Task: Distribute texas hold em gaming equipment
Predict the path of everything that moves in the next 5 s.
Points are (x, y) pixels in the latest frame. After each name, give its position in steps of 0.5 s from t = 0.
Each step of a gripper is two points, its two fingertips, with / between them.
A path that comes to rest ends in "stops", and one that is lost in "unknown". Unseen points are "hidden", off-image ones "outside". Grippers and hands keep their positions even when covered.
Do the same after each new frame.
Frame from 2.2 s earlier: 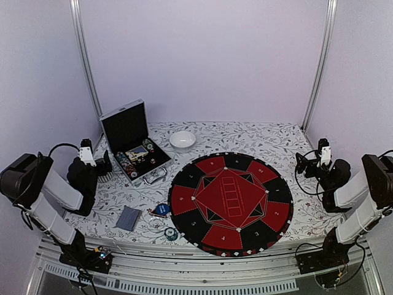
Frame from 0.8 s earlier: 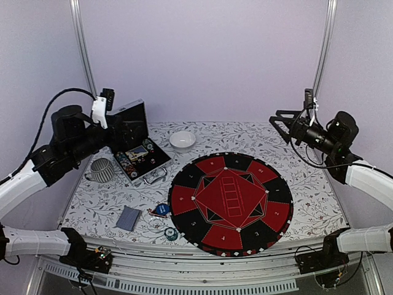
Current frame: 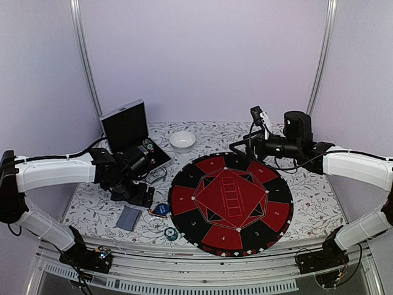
clear round dealer button: (156, 223) (156, 223) (156, 223) (156, 223) (156, 223) (156, 223) (156, 223) (156, 225) (156, 224) (157, 217) (168, 196)
robot's left gripper: (127, 199)/(151, 203) (125, 203)/(149, 207) (144, 214)/(163, 222) (145, 218)/(163, 227) (149, 217)/(166, 226) (149, 216)/(169, 227) (151, 217)/(169, 227) (146, 220)/(163, 230) (148, 221)/(161, 228) (147, 220)/(160, 227) (156, 184)/(169, 192)
robot's right gripper: (230, 147)/(243, 139) (228, 152)/(242, 144) (228, 153)/(241, 145) (227, 154)/(241, 146) (227, 155)/(241, 147) (227, 157)/(240, 149) (227, 159)/(241, 151) (226, 161)/(240, 153) (226, 162)/(240, 154) (226, 160)/(240, 153) (213, 147)/(221, 147)

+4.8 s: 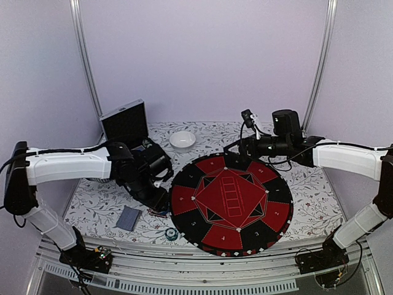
clear round dealer button: (161, 208) (176, 180) (179, 175) (179, 175) (214, 157) (234, 159) (238, 160) stops
robot's left gripper: (152, 202)/(166, 209) (165, 175)/(178, 186) (171, 168)/(184, 180) (169, 168)/(182, 180) (164, 165)/(186, 183) (157, 172)/(179, 187) (155, 173)/(177, 188) (145, 182)/(167, 193) (149, 196)/(166, 204) (152, 203)/(169, 213) (157, 204)/(169, 212)
robot's right gripper: (224, 150)/(237, 145) (190, 165)/(194, 166) (178, 171)/(182, 173) (178, 172)/(179, 172) (219, 155)/(220, 156) (241, 156)/(242, 157) (240, 156)/(246, 161) (246, 141)/(264, 144) (244, 142)/(265, 140) (243, 144)/(264, 142) (242, 147)/(263, 145)

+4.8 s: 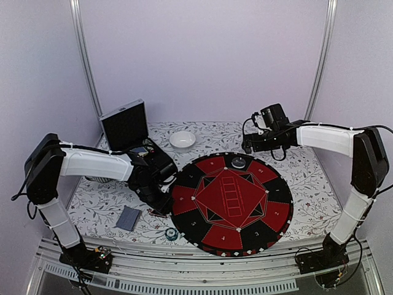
blue small blind button: hidden hidden (191, 225) (216, 250) (233, 267) (233, 267) (233, 267) (235, 268) (236, 266) (242, 257) (261, 221)
robot's left gripper: (156, 204)/(169, 212) (159, 205)/(169, 211) (159, 201)/(168, 207) (161, 197)/(167, 201) (160, 196)/(168, 201) (157, 188)/(168, 195) (155, 189)/(166, 196) (154, 190)/(166, 198) stops
robot's right gripper: (243, 146)/(263, 144) (242, 148)/(263, 145) (242, 148)/(262, 145) (229, 150)/(247, 148) (228, 170)/(245, 167) (218, 249)/(242, 238) (220, 272)/(245, 260) (227, 273)/(242, 265) (231, 272)/(244, 265) (235, 258)/(248, 252) (253, 203)/(265, 201)

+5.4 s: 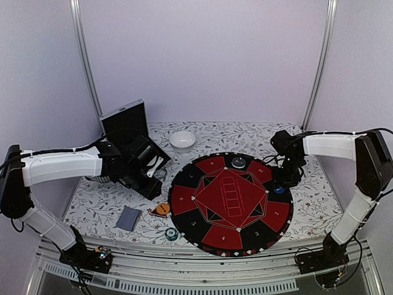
orange big blind button: (163, 209) (163, 209) (163, 209) hidden hidden hidden hidden hidden hidden hidden (180, 203)
robot's left gripper: (148, 186)/(159, 194) (147, 186)/(158, 193) (149, 190)/(164, 199) (156, 205)/(170, 216) (159, 207)/(168, 214) (160, 204)/(169, 211) (173, 191)/(182, 197) (175, 196)/(183, 203) (176, 199)/(185, 208) (175, 192)/(188, 204) (164, 182)/(181, 193)
robot's right gripper: (273, 188)/(284, 187) (271, 192)/(287, 190) (267, 175)/(289, 174) (265, 175)/(287, 174) (264, 179)/(286, 178) (264, 180)/(286, 178) (263, 180)/(285, 178) (264, 179)/(286, 178) (264, 179)/(286, 178) (263, 177)/(284, 176) (264, 125)/(282, 127)

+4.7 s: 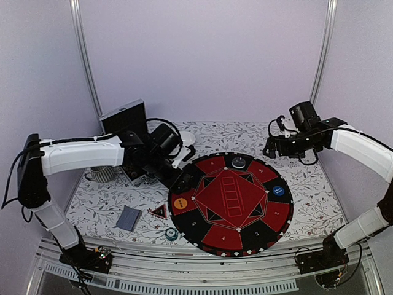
green poker chip: (171, 232) (171, 232) hidden hidden hidden hidden hidden hidden hidden (177, 187) hidden
robot's left gripper: (174, 178)/(190, 190) (165, 199)/(181, 214) (163, 221)/(178, 242) (166, 227)/(176, 242) (170, 232)/(175, 240) (172, 220)/(179, 228) (175, 181)/(182, 187) (173, 186)/(180, 191) (172, 184)/(182, 192) (148, 166)/(164, 173) (120, 172)/(138, 176)
robot's right gripper: (263, 153)/(284, 153) (263, 126)/(280, 128) (263, 133)/(279, 135) (262, 135)/(277, 138) (261, 136)/(277, 139) (261, 137)/(277, 139) (261, 138)/(277, 140) (262, 139)/(278, 141) (262, 139)/(278, 141) (200, 178)/(220, 170) (160, 239)/(176, 219)

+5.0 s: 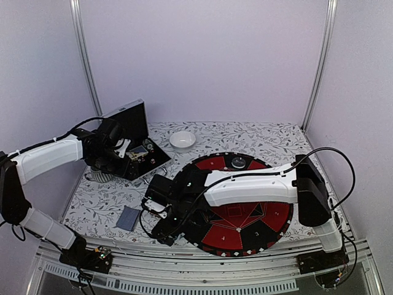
robot's right gripper: (160, 240)/(176, 220) (168, 242)/(179, 226) (169, 241)/(176, 229) (168, 243)/(175, 231) (169, 242)/(174, 233) (169, 235)/(174, 227) (216, 188)/(225, 184) (278, 197)/(287, 195) (278, 199)/(287, 199) (276, 199)/(292, 197) (202, 207)/(219, 196)

